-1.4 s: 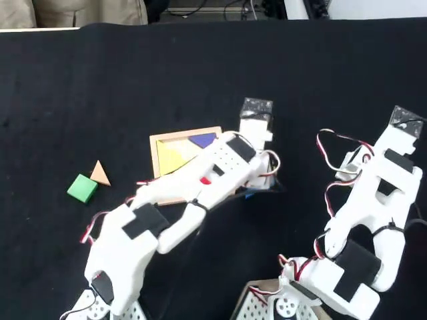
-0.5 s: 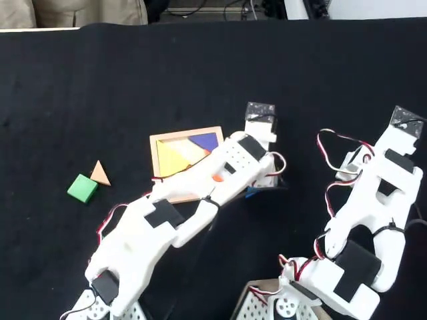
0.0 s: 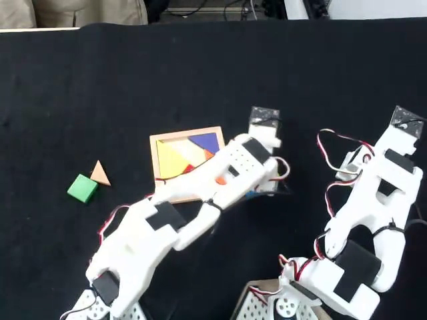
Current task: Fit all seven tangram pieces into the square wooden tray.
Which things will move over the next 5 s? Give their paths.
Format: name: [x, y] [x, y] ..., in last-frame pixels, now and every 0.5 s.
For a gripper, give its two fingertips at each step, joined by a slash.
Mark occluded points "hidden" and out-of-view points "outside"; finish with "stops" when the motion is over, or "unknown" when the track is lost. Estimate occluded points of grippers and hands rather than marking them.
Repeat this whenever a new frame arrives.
left gripper: [246, 186]/[266, 190] [247, 185]/[267, 192] [249, 184]/[268, 194] [245, 178]/[261, 189] [169, 133]/[185, 141] [165, 138]/[180, 145] [168, 141]/[182, 152] [171, 144]/[183, 158] [172, 143]/[184, 156] [172, 142]/[185, 154] [171, 140]/[184, 151]

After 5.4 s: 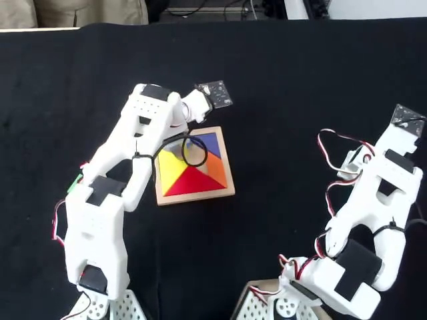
left gripper: [170, 139]/[184, 149] [165, 137]/[177, 147] [172, 138]/[188, 150] [172, 136]/[189, 147] [167, 119]/[184, 129] [163, 101]/[179, 111] [108, 138]/[124, 146] [67, 185]/[85, 193] [75, 185]/[106, 195] [75, 184]/[103, 197] [72, 183]/[95, 195]
right gripper: [360, 181]/[368, 185] [360, 181]/[368, 185] [360, 181]/[368, 185] [358, 179]/[366, 183] [358, 179]/[366, 183] [358, 179]/[366, 183] [355, 179]/[363, 182] [350, 178]/[358, 181] [344, 176]/[352, 179] stops

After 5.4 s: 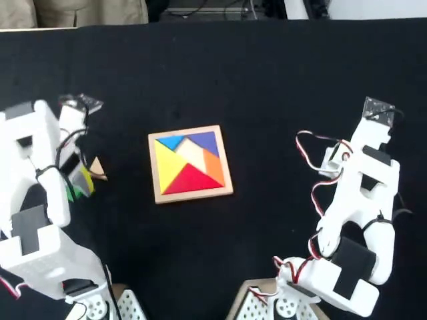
green square: [72, 189] [123, 176] [173, 164] [189, 156] [184, 152] [187, 151] [182, 149] [183, 149] stops
left gripper: [63, 183]/[87, 195] [114, 170]/[136, 183] [165, 157]/[185, 170] [181, 149]/[202, 161] [175, 144]/[198, 156] [177, 142]/[199, 154] [174, 140]/[195, 151] [175, 136]/[192, 146] [169, 143]/[179, 153] [178, 144]/[189, 155] [182, 144]/[195, 156]

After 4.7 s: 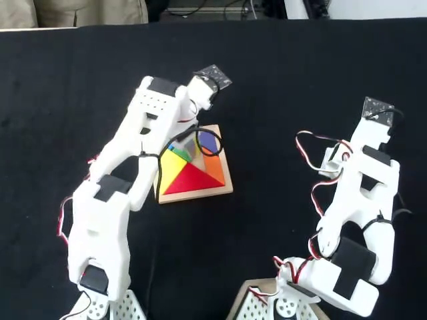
tan triangle: hidden hidden hidden [97, 171] [97, 171] [97, 172] [98, 173] [98, 173] [101, 171] [107, 167] [152, 149]
left gripper: [183, 145]/[196, 157] [181, 143]/[194, 155] [179, 145]/[192, 157] [163, 85]/[180, 91] [100, 140]/[128, 134] [78, 175]/[109, 160] [81, 182]/[111, 165] [85, 180]/[114, 165] [90, 178]/[113, 165] [96, 173]/[117, 161] [140, 152]/[164, 143]
right gripper: [342, 176]/[350, 179] [342, 176]/[350, 179] [342, 176]/[350, 179] [342, 176]/[350, 179] [335, 176]/[343, 179] [308, 169]/[316, 169] [286, 163]/[294, 163] [281, 163]/[289, 163] [281, 163]/[289, 163] [290, 162]/[298, 162] [292, 162]/[300, 162]

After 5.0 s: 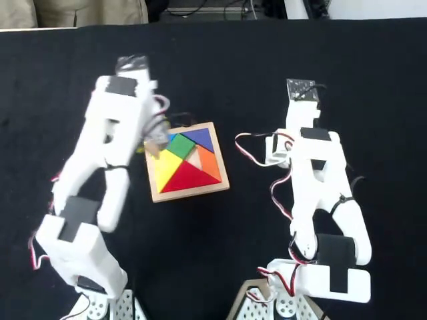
tan triangle: [152, 149] [188, 159] [192, 157] [193, 158] [193, 158] [193, 158] [190, 160] [188, 161] [191, 159] stops
red triangle: [187, 179] [187, 179] [187, 179] [187, 179] [187, 179] [187, 179] [181, 179] [177, 179] [181, 179] stops
orange parallelogram: [209, 163] [209, 163] [209, 163] [209, 163] [209, 163] [209, 163] [204, 166] [201, 168] [206, 167] stops
left gripper: [140, 152]/[164, 143] [177, 162]/[199, 155] [182, 159]/[203, 152] [167, 154]/[197, 146] [150, 160]/[177, 153] [132, 175]/[149, 168] [125, 181]/[139, 175] [130, 182]/[144, 175] [127, 172]/[142, 165] [99, 151]/[113, 146] [60, 143]/[71, 139]
right gripper: [292, 162]/[300, 162] [292, 162]/[300, 162] [292, 162]/[300, 162] [292, 163]/[300, 163] [275, 165]/[283, 164] [246, 167]/[254, 165] [227, 170]/[235, 168] [225, 170]/[233, 168] [247, 157]/[255, 156] [270, 141]/[277, 140] [278, 137]/[285, 135]

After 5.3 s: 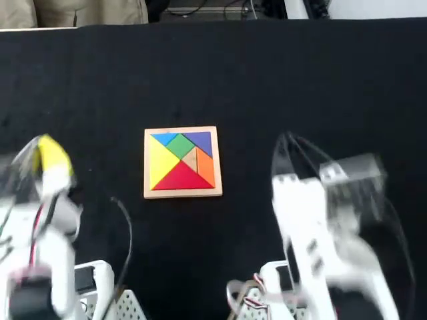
left gripper: [37, 138]/[45, 135] [61, 144]/[67, 142] [87, 183]/[93, 183] [89, 203]/[96, 203] [90, 208]/[97, 208] stops
right gripper: [283, 134]/[290, 133] [278, 128]/[284, 127] [305, 139]/[311, 139] [296, 181]/[303, 182] [281, 191]/[288, 191] [277, 191]/[284, 191] stops

